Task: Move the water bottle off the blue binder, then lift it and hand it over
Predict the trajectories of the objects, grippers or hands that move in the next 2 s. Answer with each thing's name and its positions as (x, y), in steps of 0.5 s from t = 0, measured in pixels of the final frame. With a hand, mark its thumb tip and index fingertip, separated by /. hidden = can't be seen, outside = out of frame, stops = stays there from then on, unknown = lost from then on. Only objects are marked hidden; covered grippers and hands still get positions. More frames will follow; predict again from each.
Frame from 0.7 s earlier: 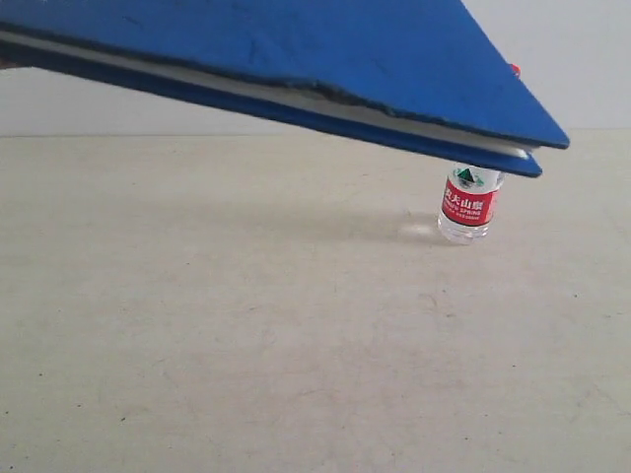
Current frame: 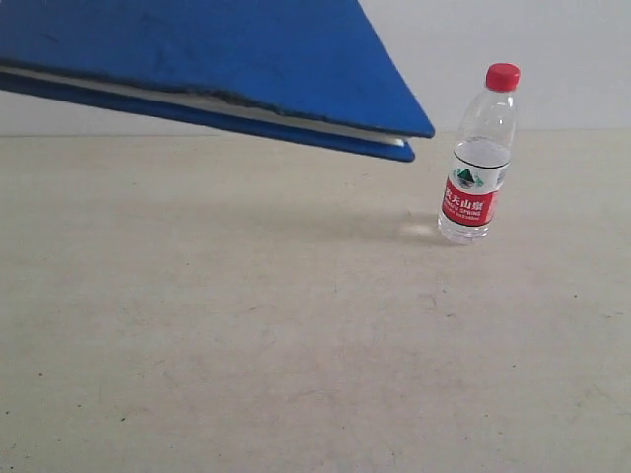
blue binder: (163, 25) (169, 25) (186, 54) (217, 118) (237, 138)
human hand: outside outside outside (173, 16)/(169, 71) (201, 52)/(192, 99)

